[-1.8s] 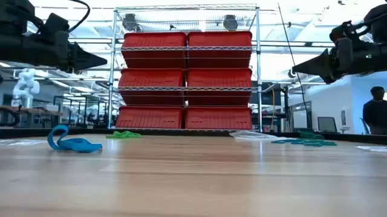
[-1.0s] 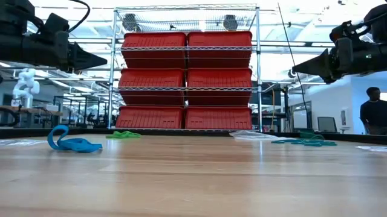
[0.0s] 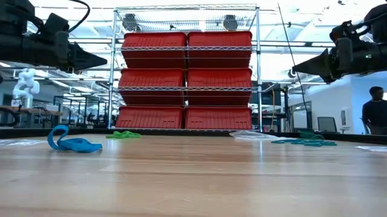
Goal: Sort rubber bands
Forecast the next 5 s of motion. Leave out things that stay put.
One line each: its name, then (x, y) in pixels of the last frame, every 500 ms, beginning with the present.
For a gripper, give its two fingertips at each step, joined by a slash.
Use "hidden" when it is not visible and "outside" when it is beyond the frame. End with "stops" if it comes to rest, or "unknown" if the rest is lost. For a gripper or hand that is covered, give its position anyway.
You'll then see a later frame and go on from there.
clear plastic zip bag: (258, 136) (258, 136) (258, 136) (258, 136) (256, 136) (253, 136) (244, 136) (238, 136) (211, 136) (203, 136) (211, 137)
robot's right gripper: (291, 68)/(291, 68) (292, 47)/(292, 47) (283, 90)/(284, 92) (282, 121)/(284, 118) (288, 134)/(295, 135) (277, 138)/(282, 139) (256, 125)/(256, 125) (264, 135)/(264, 135) (220, 108)/(220, 108) (228, 131)/(228, 131) (256, 142)/(256, 142)

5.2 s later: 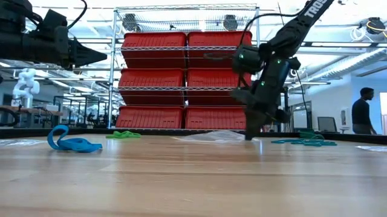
clear plastic zip bag: (215, 137) (208, 137) (208, 137) (209, 140) (209, 140) (209, 140) (206, 130) (202, 117) (198, 75) (196, 20) (197, 6)
robot's left gripper: (107, 59)/(107, 59) (107, 59)/(107, 59) (107, 57)/(107, 57) (107, 47)/(107, 47) (107, 48)/(107, 48) (109, 55)/(108, 53) (111, 62)/(110, 59) (111, 61)/(110, 58) (115, 53)/(114, 49) (119, 19)/(117, 16) (145, 4)/(145, 1)
robot's right gripper: (244, 137)/(244, 137) (221, 94)/(221, 94) (206, 122)/(211, 124) (212, 136)/(214, 137) (213, 107)/(213, 107) (217, 124)/(221, 125) (216, 139)/(220, 139) (209, 114)/(209, 114) (210, 40)/(210, 40) outside outside

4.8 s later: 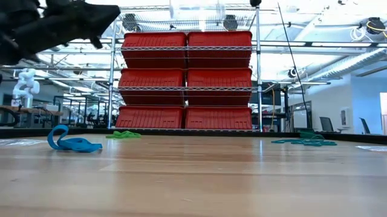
clear plastic zip bag: (197, 6) hidden (203, 2) (205, 6) (211, 14) (213, 28) (199, 64) (196, 73) (195, 74) (205, 72) (213, 60)
robot's left gripper: (126, 11)/(125, 8) (176, 14)/(176, 9) (200, 0)/outside outside (208, 1)/(208, 1) (199, 39)/(199, 39) (174, 79)/(174, 79) (175, 82)/(175, 82) (174, 83)/(174, 83) (179, 70)/(180, 71) (181, 41)/(181, 39)
robot's right gripper: outside outside outside outside outside (248, 22)/(251, 26) (241, 43)/(243, 46) (195, 39)/(197, 41) (183, 55)/(183, 55) (198, 48)/(198, 48) (215, 32)/(215, 32)

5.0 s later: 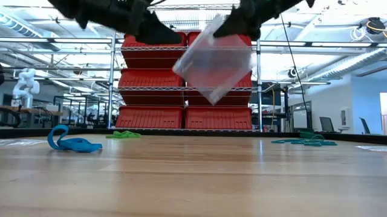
clear plastic zip bag: (213, 60) (212, 43) (211, 28) (208, 31) (210, 52) (213, 71) (212, 83) (212, 94) (212, 99) stops
robot's left gripper: (181, 41)/(181, 39) (170, 35)/(172, 32) (182, 25)/(185, 24) (183, 27)/(183, 27) (183, 46)/(183, 46) (180, 58)/(180, 58) (163, 78)/(163, 78) (180, 78)/(180, 78) stops
robot's right gripper: (215, 32)/(215, 32) (220, 0)/(220, 0) outside (215, 1)/(215, 1) (224, 43)/(224, 43) (225, 41)/(229, 47) (235, 32)/(238, 38) (199, 49)/(202, 53) (179, 61)/(181, 62) (183, 69)/(184, 69) (199, 70)/(199, 70)

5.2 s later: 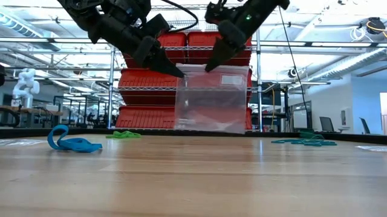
clear plastic zip bag: (212, 98) (209, 101) (205, 104) (207, 103) (206, 102) (203, 102) (200, 102) (200, 102) (191, 101) (180, 99) (186, 99)
robot's right gripper: (210, 70)/(210, 70) (230, 77)/(230, 77) (244, 84)/(244, 84) (228, 60)/(229, 61) (207, 66)/(207, 66) (203, 76)/(203, 76) (196, 79)/(196, 79) (203, 87)/(203, 87) (191, 80)/(194, 80) (187, 87)/(189, 89) (191, 76)/(194, 79)

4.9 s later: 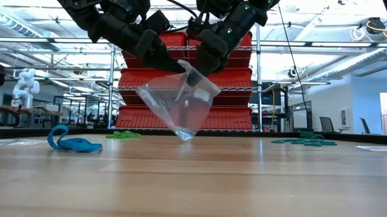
clear plastic zip bag: (180, 99) (209, 98) (207, 101) stops
thin teal rubber band: (287, 141) (287, 141) (287, 141) (287, 141) (287, 141) (283, 131) (271, 104) (247, 74) (218, 43) (211, 49) (204, 56)
robot's left gripper: (184, 72)/(184, 72) (183, 73)/(183, 73) (181, 76)/(181, 76) stops
robot's right gripper: (189, 80)/(192, 83) (201, 50)/(203, 56) (263, 60)/(264, 62) (283, 126)/(287, 124) (288, 141)/(289, 139) (285, 140)/(285, 140) (266, 103)/(266, 103) (250, 43)/(250, 43) (216, 32)/(216, 32) (201, 37)/(201, 37) (206, 50)/(206, 50)

